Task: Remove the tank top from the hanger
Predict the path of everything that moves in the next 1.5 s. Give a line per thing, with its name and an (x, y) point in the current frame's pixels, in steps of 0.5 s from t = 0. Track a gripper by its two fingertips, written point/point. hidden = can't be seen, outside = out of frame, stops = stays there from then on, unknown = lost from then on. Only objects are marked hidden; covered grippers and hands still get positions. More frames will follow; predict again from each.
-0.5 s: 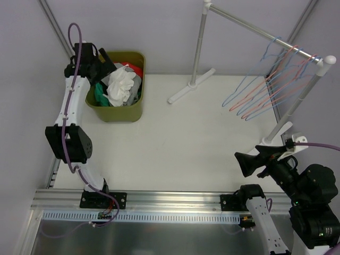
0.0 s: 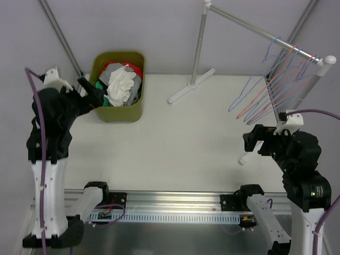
robot's left gripper: (82, 97)/(102, 89) (92, 137)/(112, 134) (94, 140)/(114, 138) (95, 140)/(115, 138)
robot's right gripper: (245, 134)/(267, 135) (247, 140)/(270, 142) (248, 143)/(272, 144) (249, 143)/(272, 144)

